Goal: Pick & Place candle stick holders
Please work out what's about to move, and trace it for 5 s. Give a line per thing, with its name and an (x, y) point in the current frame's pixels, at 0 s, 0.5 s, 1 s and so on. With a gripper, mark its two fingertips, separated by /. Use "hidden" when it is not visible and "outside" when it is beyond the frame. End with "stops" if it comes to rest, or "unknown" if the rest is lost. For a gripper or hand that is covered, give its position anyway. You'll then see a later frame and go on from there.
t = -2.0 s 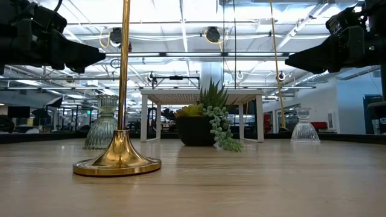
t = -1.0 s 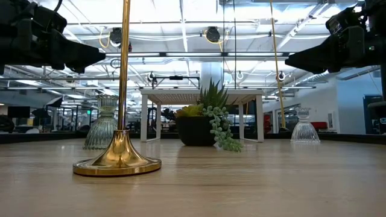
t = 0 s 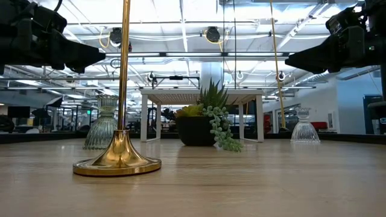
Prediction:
robot's left gripper: (106, 57)/(99, 53) (106, 57)/(99, 53) (106, 57)/(99, 53) (106, 57)/(99, 53) (106, 57)/(99, 53) (106, 57)/(99, 53) (106, 58)/(99, 53) (105, 59)/(99, 52) (106, 60)/(100, 52) (107, 64)/(100, 54) (104, 84)/(95, 76)
robot's right gripper: (291, 60)/(287, 63) (291, 60)/(287, 63) (291, 60)/(287, 63) (291, 60)/(287, 63) (291, 60)/(287, 63) (291, 60)/(287, 63) (291, 60)/(287, 63) (291, 60)/(287, 63) (291, 60)/(287, 63) (290, 42)/(286, 46) (291, 34)/(287, 41)

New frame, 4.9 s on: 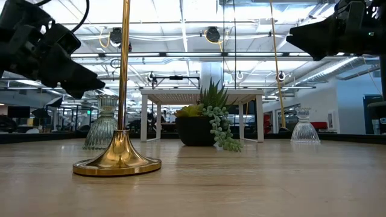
green ribbed glass candlestick holder: (105, 123) (105, 123) (105, 123) (105, 123) (104, 123) (109, 113) (139, 80) (172, 49) (169, 65) (166, 74) (164, 82)
robot's left gripper: (104, 85)/(96, 77) (106, 105)/(95, 97) (110, 116)/(97, 108) (123, 122)/(113, 118) (124, 122)/(119, 120) (131, 109)/(127, 106) (158, 68)/(157, 63) (185, 37)/(186, 30) (181, 59)/(185, 55) (172, 70)/(177, 67) (171, 81)/(176, 79)
robot's right gripper: (291, 34)/(287, 40) (290, 34)/(286, 43) (285, 48)/(283, 56) (283, 64)/(288, 68) (282, 65)/(287, 68) (282, 65)/(287, 68) (282, 65)/(287, 68) (282, 65)/(287, 68) (282, 68)/(286, 71) stops

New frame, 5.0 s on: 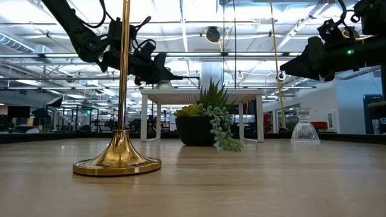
clear ribbed glass candlestick holder: (305, 126) (305, 126) (305, 126) (305, 126) (305, 126) (305, 126) (305, 126) (304, 126) (305, 125) (307, 123) (301, 110)
robot's left gripper: (171, 81)/(176, 79) (172, 77)/(176, 75) (173, 76)/(179, 74) (172, 75)/(178, 75) (175, 67)/(180, 66) (164, 43)/(168, 41) (148, 7)/(151, 1) (151, 1)/outside outside (152, 3)/outside (152, 4)/outside
robot's right gripper: (281, 69)/(286, 72) (281, 69)/(286, 72) (281, 69)/(286, 72) (281, 69)/(286, 72) (281, 69)/(286, 72) (282, 71)/(290, 73) (293, 97)/(305, 97) (294, 109)/(307, 110) (299, 117)/(310, 117) (302, 117)/(308, 117) (291, 100)/(297, 100)

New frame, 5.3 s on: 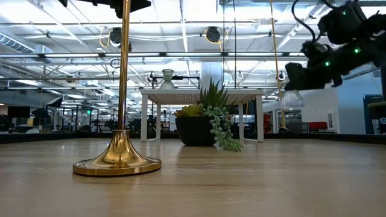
clear ribbed glass candlestick holder: (292, 94) (270, 57) (234, 52) (207, 69) (201, 80) stops
robot's left gripper: (152, 5)/outside (152, 4)/outside (152, 4)/outside (152, 5)/outside (152, 8)/(152, 1) (152, 8)/(152, 1) (152, 8)/(152, 1) (151, 12)/(152, 5) (151, 14)/(151, 6) (150, 18)/(151, 10) (150, 18)/(150, 10)
robot's right gripper: (285, 84)/(290, 84) (265, 45)/(270, 47) (227, 46)/(232, 48) (203, 65)/(208, 67) (198, 75)/(203, 76) (196, 78)/(201, 80) (197, 79)/(203, 81) (194, 69)/(202, 71) (199, 49)/(208, 50) (215, 18)/(219, 21) (299, 10)/(286, 23)

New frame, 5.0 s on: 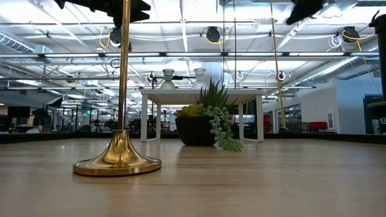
pink ribbed glass candlestick holder: hidden hidden hidden hidden (385, 123) (385, 123) (385, 123) (383, 122) (374, 123) (355, 111) (323, 81)
robot's left gripper: (150, 18)/(150, 10) (150, 17)/(151, 8) (151, 10)/(152, 0) (152, 2)/outside stops
robot's right gripper: (306, 9)/(292, 23) outside/(367, 52) outside outside outside/(376, 94) outside/(378, 94) outside/(368, 110) (383, 105)/(351, 110) (363, 113)/(341, 115) (342, 111)/(335, 113) (304, 64)/(302, 69)

